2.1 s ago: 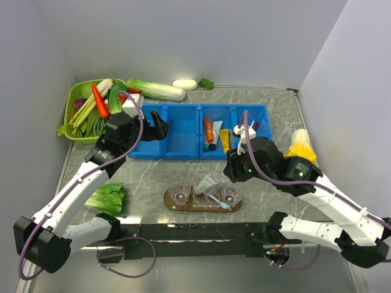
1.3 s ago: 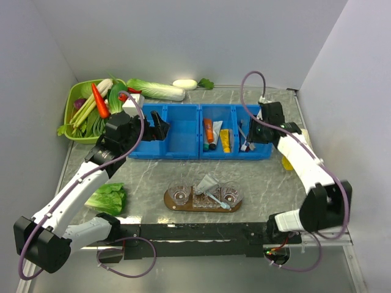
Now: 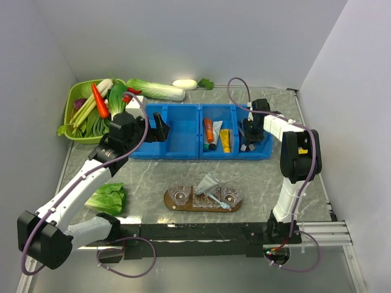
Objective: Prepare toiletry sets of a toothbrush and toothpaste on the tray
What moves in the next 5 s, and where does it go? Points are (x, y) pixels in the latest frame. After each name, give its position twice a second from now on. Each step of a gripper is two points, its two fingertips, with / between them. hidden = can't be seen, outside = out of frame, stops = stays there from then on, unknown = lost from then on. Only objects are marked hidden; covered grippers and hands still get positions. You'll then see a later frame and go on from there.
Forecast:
grey toothbrush: (246, 138) (246, 136) (247, 131) (248, 120) (234, 118) (203, 135) (197, 140) (191, 149) (185, 175) (183, 186) (182, 188)
robot's left gripper: (150, 126)/(169, 127) (150, 126)/(170, 128) (150, 126)/(170, 128) (151, 125)/(170, 127) (175, 125)/(191, 130) (192, 127)/(207, 127) (200, 127)/(200, 127) (196, 139)/(196, 139) (193, 168)/(193, 168) (195, 179)/(195, 179) (195, 180)/(195, 180)
robot's right gripper: (245, 143)/(251, 143) (247, 143)/(247, 143) (249, 138)/(249, 138) (253, 130)/(253, 130) (233, 129)/(233, 129) (206, 149)/(206, 149) (204, 153)/(204, 153) (206, 161)/(217, 151) (209, 159)/(217, 149) (196, 168)/(199, 161) (194, 168)/(195, 166)

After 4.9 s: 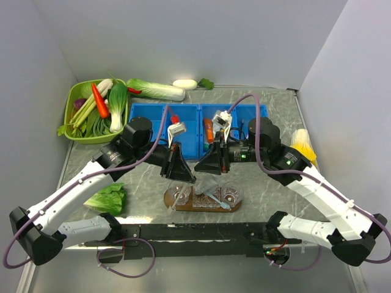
grey toothbrush: (182, 188) (183, 189) (196, 164) (197, 162) (197, 162) (196, 160) (185, 172) (180, 183) (182, 192) (184, 200) (188, 199)
robot's left gripper: (195, 180)/(195, 180) (196, 177)/(196, 185) (187, 177)/(192, 188) (185, 180)/(189, 187) (188, 182)/(189, 184) (187, 184)/(188, 186) (178, 194)/(180, 195) (163, 212)/(165, 212) (158, 222)/(161, 221) (164, 223)/(167, 223) (170, 222)/(174, 222)
robot's right gripper: (194, 168)/(195, 165) (194, 167)/(194, 167) (213, 146)/(213, 146) (216, 143)/(216, 143) (216, 143)/(216, 143) (216, 143)/(220, 141) (226, 139)/(236, 136) (239, 133)/(254, 130) (242, 135)/(257, 132) (244, 136)/(259, 132) (246, 137)/(262, 134)

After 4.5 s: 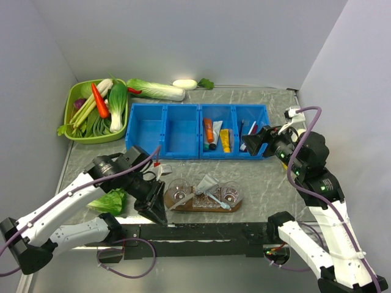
grey toothbrush: (183, 200) (188, 199) (193, 198) (194, 197) (195, 197) (197, 196) (199, 196) (200, 195) (200, 195) (201, 194) (199, 197)
robot's left gripper: (163, 223)/(166, 223) (170, 223)/(173, 222) (174, 218)/(178, 218) (175, 218)/(179, 217) (177, 216)/(181, 216) (179, 215)/(183, 215) (180, 215)/(184, 214) (182, 212)/(186, 211) (183, 212)/(187, 212) (183, 213)/(189, 212) (182, 209)/(194, 208)
robot's right gripper: (243, 136)/(259, 133) (246, 137)/(262, 134) (247, 139)/(263, 136) stops

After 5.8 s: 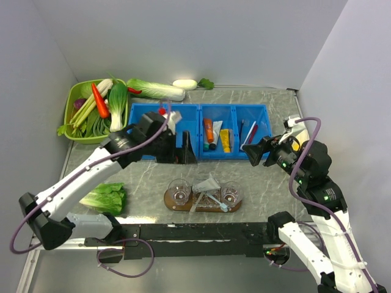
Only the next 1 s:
robot's left gripper: (177, 160)/(196, 161) (140, 124)/(161, 122) (119, 120)/(142, 117)
robot's right gripper: (243, 145)/(259, 140) (245, 145)/(263, 141) (251, 143)/(270, 140)

